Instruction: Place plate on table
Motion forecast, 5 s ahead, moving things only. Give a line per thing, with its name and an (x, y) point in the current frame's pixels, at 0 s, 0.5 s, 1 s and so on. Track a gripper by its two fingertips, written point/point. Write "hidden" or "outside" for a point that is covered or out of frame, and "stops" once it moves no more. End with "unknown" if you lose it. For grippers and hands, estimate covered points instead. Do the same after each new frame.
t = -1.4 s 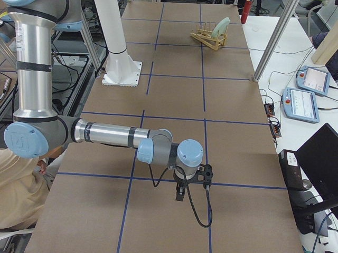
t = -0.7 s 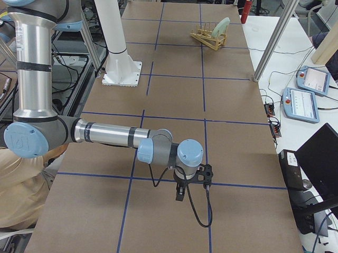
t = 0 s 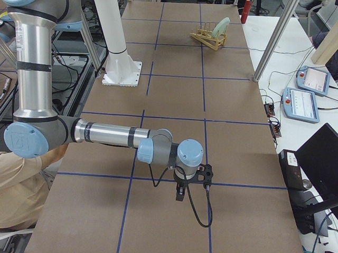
right gripper: outside outside outside (219, 14)/(226, 11) (220, 15)/(227, 12) (221, 16)/(228, 13) (222, 18)/(228, 15) (222, 20)/(227, 17) (224, 19)/(227, 18) (224, 19)/(227, 18) (225, 17)/(227, 15)

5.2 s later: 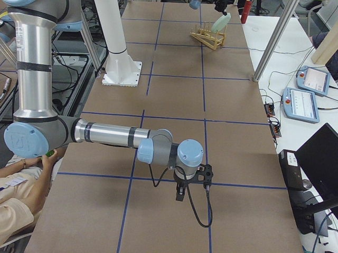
pale green plate: (221, 23) (218, 25) (215, 26) (207, 32) (195, 42) (184, 51) (180, 55) stops
right gripper: (225, 15)/(227, 14) (223, 17)/(224, 16) (221, 19)/(222, 18) (214, 26)/(215, 26) (202, 39)/(204, 40) (191, 51)/(193, 53) (187, 55)/(189, 58) (187, 55)/(191, 60) outside outside outside

